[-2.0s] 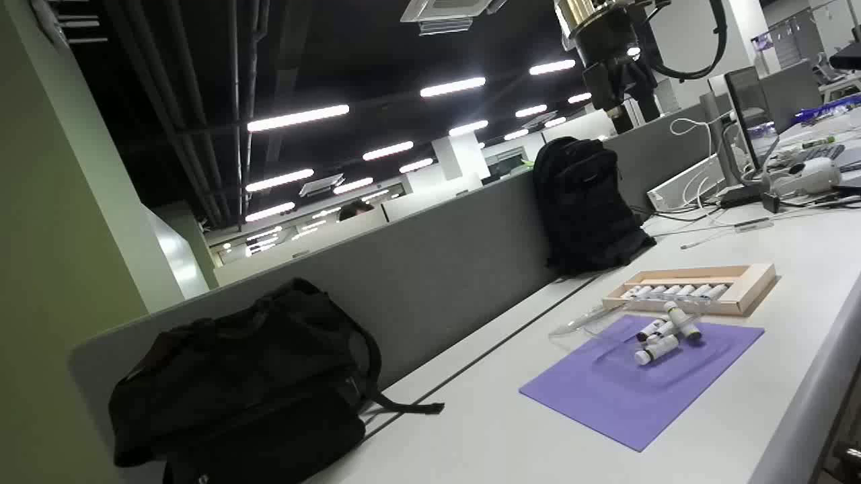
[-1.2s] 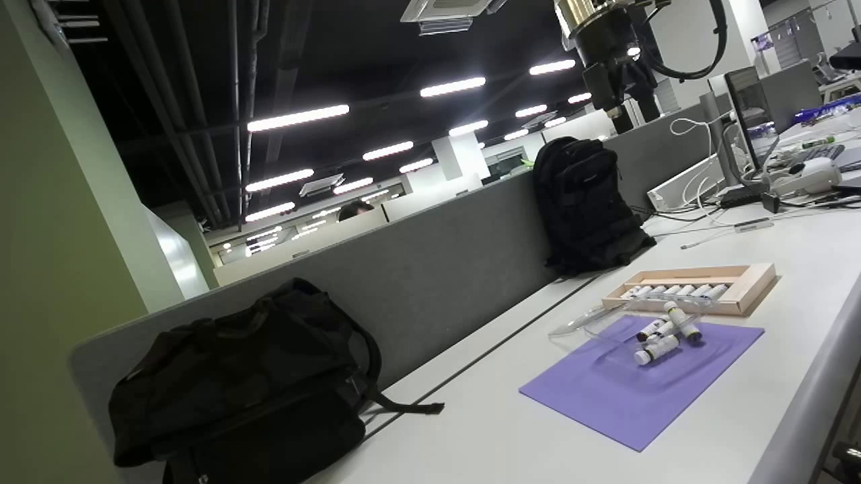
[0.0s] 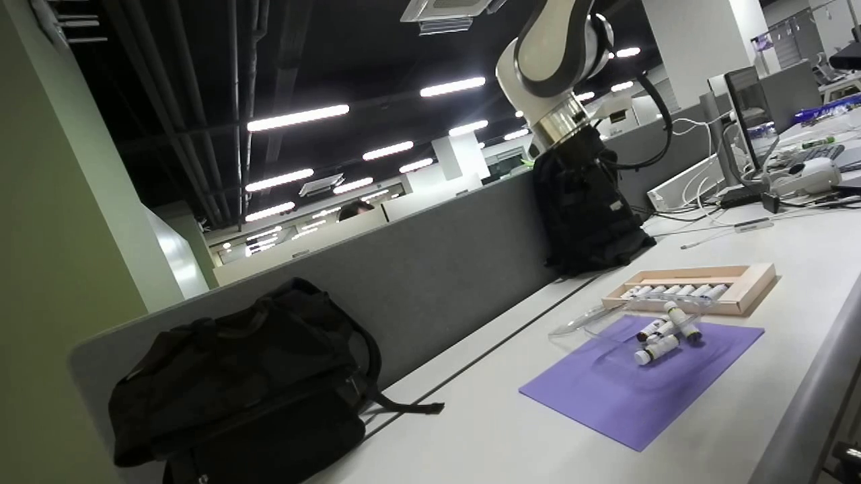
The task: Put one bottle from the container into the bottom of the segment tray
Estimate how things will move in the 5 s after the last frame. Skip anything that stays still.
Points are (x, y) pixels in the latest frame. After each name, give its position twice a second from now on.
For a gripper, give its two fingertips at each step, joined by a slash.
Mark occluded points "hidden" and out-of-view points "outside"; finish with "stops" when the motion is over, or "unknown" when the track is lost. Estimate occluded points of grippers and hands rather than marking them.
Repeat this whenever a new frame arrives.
gripper: (623, 209)/(627, 218) (639, 238)/(649, 250) (639, 240)/(649, 251) (656, 271)/(669, 281) (655, 298)/(672, 309) (652, 313)/(671, 323) (674, 305)/(691, 312) (679, 299)/(695, 307) (662, 306)/(680, 317) (642, 321)/(664, 333) (642, 333)/(672, 345)

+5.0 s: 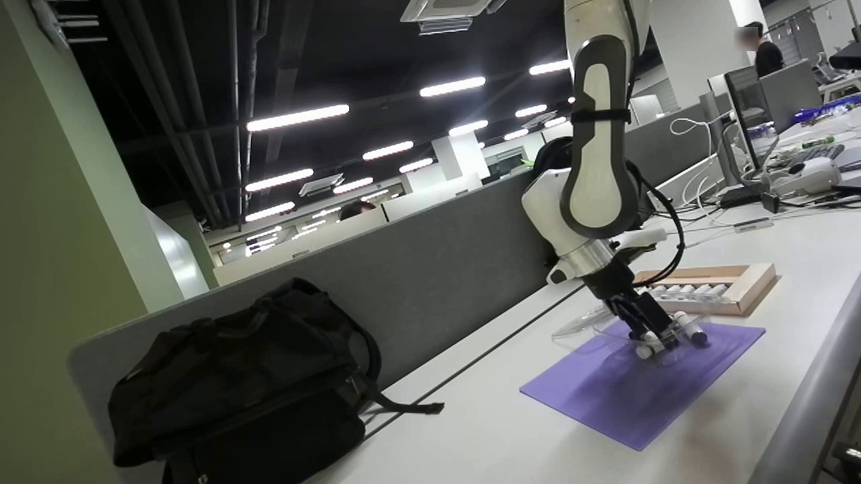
white bottle with cream cap: (658, 344) (661, 344) (661, 344) (659, 344) (656, 342) (653, 338) (653, 302) (703, 247) (724, 221) (722, 212) (720, 203)
gripper: (642, 333)/(672, 345) (636, 331)/(676, 340) (636, 331)/(676, 340) (635, 335)/(676, 343) (644, 344)/(665, 348) (647, 343)/(660, 347) (642, 308)/(653, 311) (690, 252)/(703, 252) (754, 210)/(769, 209) (754, 210)/(769, 209) (716, 204)/(730, 204)

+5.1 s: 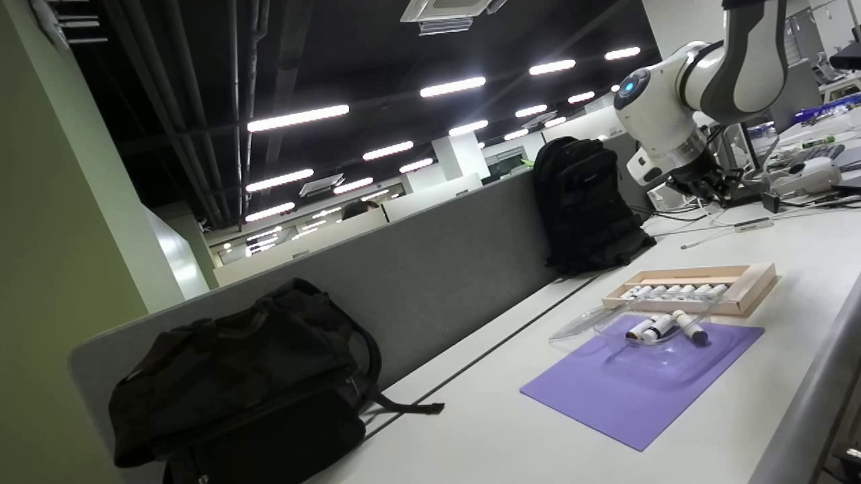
white bottle with cream cap: (720, 202) (714, 215) (709, 228) (711, 236) (710, 252) (708, 264) (708, 268) (707, 271) (701, 274) (682, 275) (663, 276)
gripper: (712, 203)/(726, 203) (704, 220)/(717, 221) (702, 231)/(714, 231) (704, 238)/(717, 238) (703, 255)/(716, 255) (701, 267)/(714, 267) (699, 271)/(712, 271) (701, 273)/(715, 273) (684, 265)/(718, 265) (665, 238)/(703, 239) (666, 238)/(683, 241)

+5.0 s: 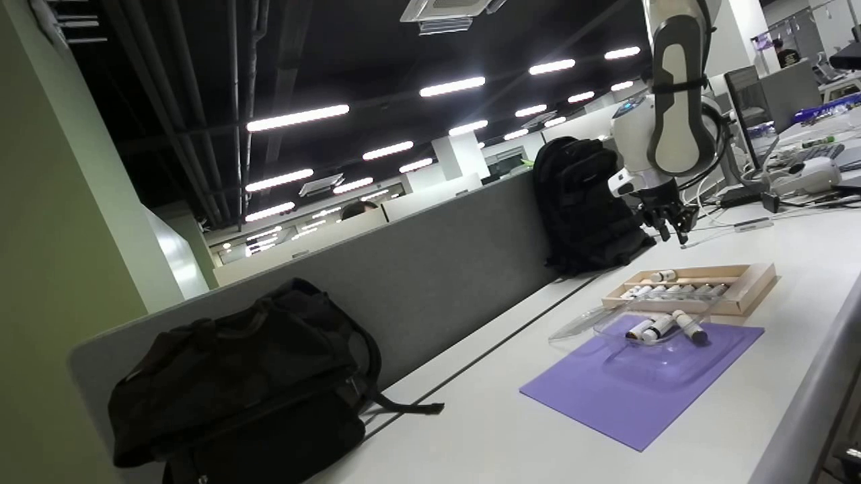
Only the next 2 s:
gripper: (666, 238)/(683, 241) (662, 250)/(663, 250) (640, 272)/(640, 272) (652, 279)/(652, 279) (661, 279)/(662, 279)

